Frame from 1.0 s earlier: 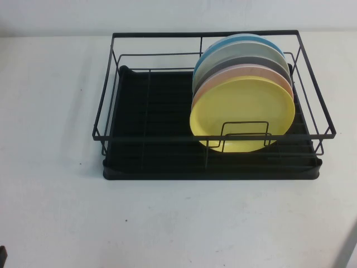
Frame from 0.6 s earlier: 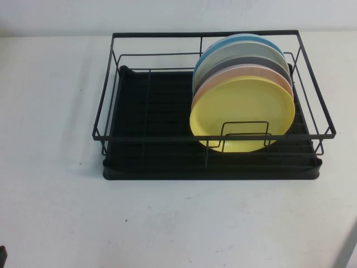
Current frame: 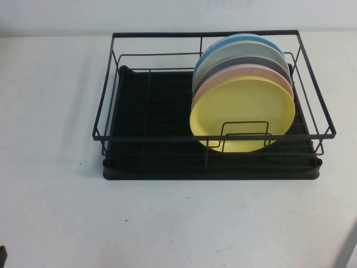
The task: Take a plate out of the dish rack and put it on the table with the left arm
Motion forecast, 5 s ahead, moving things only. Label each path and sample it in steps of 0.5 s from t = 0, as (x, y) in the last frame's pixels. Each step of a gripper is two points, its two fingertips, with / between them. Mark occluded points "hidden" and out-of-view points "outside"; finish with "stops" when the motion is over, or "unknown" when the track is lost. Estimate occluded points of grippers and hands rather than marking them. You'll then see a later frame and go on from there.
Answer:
yellow plate: (242, 114) (242, 114) (242, 114) (242, 114) (242, 114) (243, 114) (246, 115) (248, 115) stops
pink plate: (243, 103) (243, 103) (243, 103) (243, 103) (243, 103) (244, 104) (248, 106) (250, 107) (246, 103) stops
robot's left gripper: (2, 255)/(2, 255) (11, 245)/(11, 245) outside outside (65, 102)/(65, 102) (176, 60)/(185, 75) (225, 66)/(233, 88) (239, 83)/(246, 106) (227, 54)/(233, 79) (236, 63)/(241, 89) (245, 83)/(250, 107)

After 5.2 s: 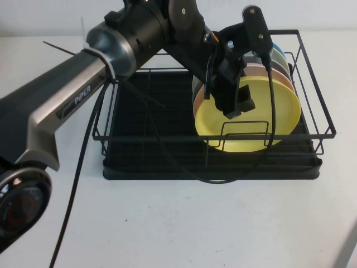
yellow plate: (248, 114) (238, 85) (226, 140) (215, 195) (205, 230) (200, 234) stops
robot's left gripper: (246, 87)/(250, 107) (236, 56)/(237, 61) (198, 57)/(202, 59) (187, 203)/(190, 205) (178, 200)/(186, 207) (136, 156)/(147, 167) (105, 164)/(105, 164) (60, 188)/(60, 188) (21, 213)/(21, 213) outside (5, 255)/(5, 255)

